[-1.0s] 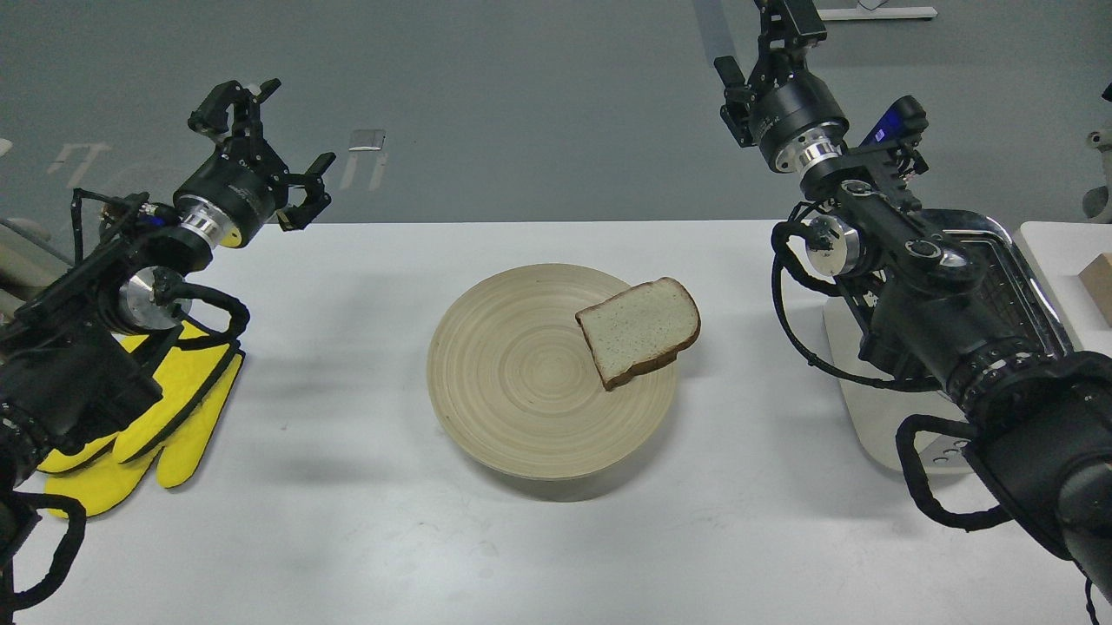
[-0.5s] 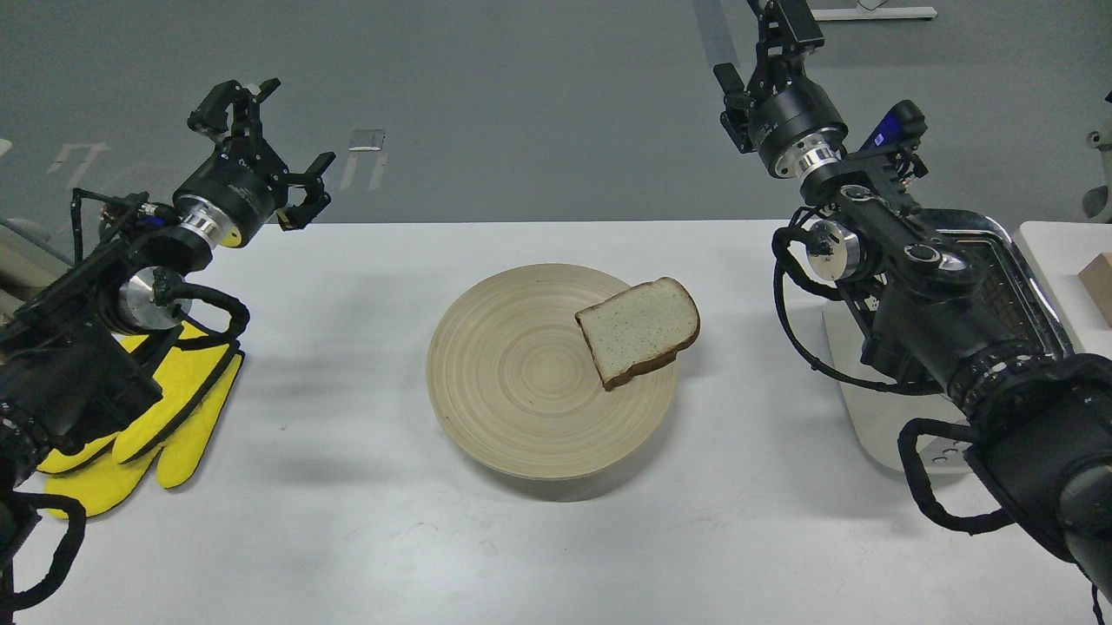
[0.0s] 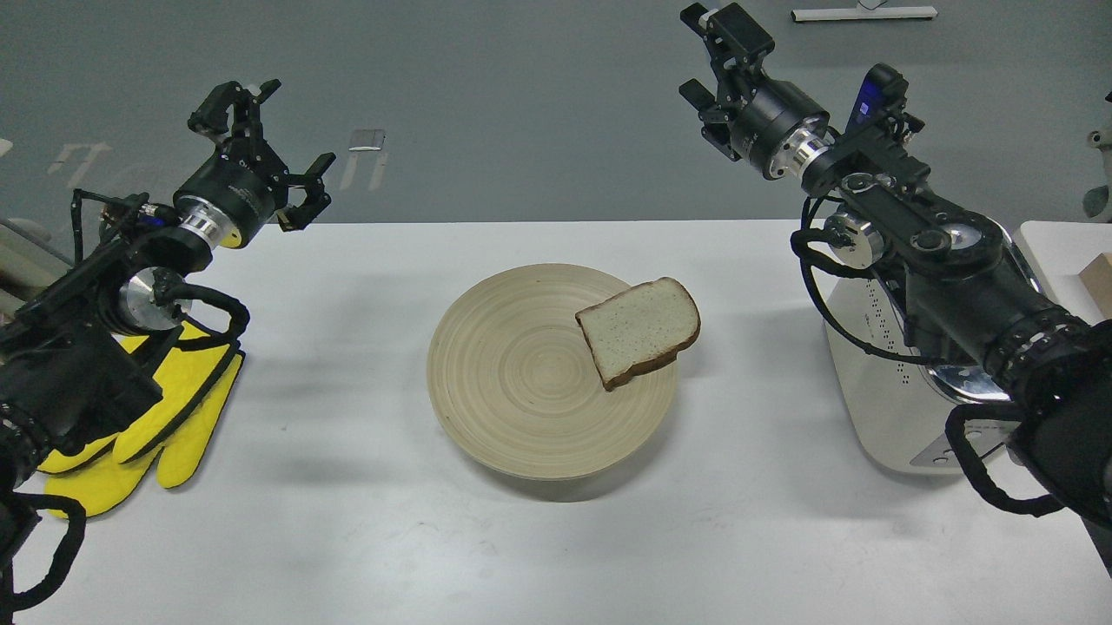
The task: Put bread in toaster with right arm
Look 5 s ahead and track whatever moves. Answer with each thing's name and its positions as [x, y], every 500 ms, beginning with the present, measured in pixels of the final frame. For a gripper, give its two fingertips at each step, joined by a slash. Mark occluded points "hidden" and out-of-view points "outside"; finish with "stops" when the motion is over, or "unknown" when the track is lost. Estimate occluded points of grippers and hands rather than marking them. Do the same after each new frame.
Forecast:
slice of bread: [638, 330] [638, 330] [638, 330] [638, 330] [638, 330] [638, 330] [636, 330] [629, 326] [655, 262] [864, 145] [1045, 121]
robot's right gripper: [673, 33]/[678, 99] [644, 132]/[692, 165] [679, 232]/[738, 229] [695, 284]/[752, 282] [662, 300]/[718, 300] [665, 315]/[721, 315] [652, 329]/[691, 329] [668, 333]/[668, 333] [659, 257]/[659, 257] [843, 113]/[843, 113] outside

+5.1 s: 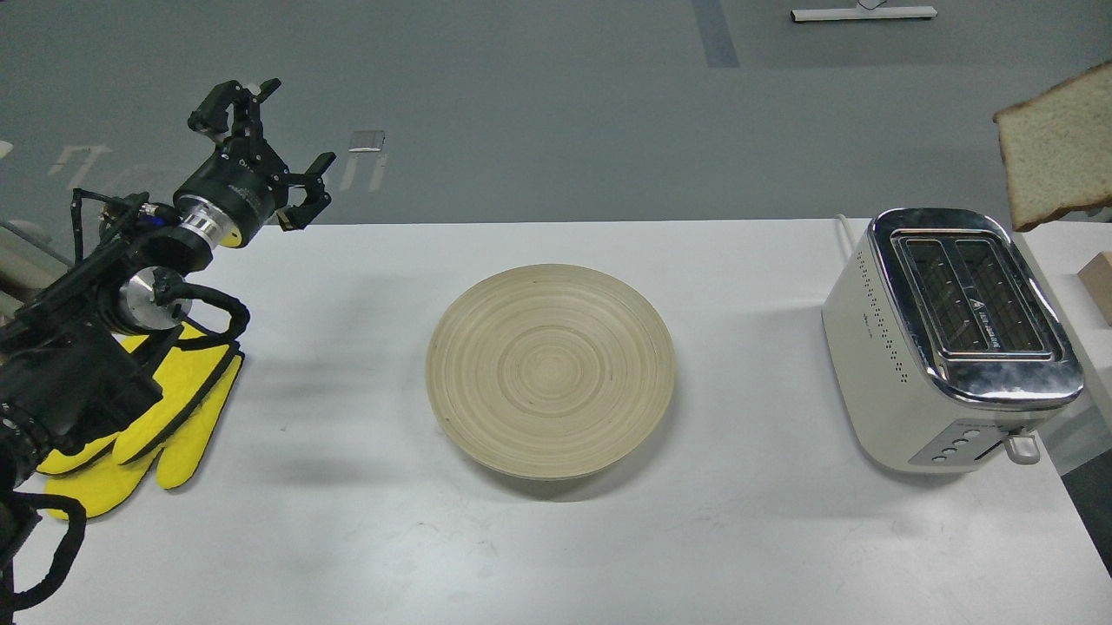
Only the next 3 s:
slice of bread: [1074, 144] [1045, 225] [1024, 234] [1022, 255] [1008, 273] [937, 299] [937, 299]
robot's right gripper: outside [1100, 250]/[1100, 250] [1065, 239]/[1065, 239] [1061, 275]/[1061, 275] [1047, 280]/[1080, 281] [1027, 270]/[1099, 271] [886, 19]/[938, 62]

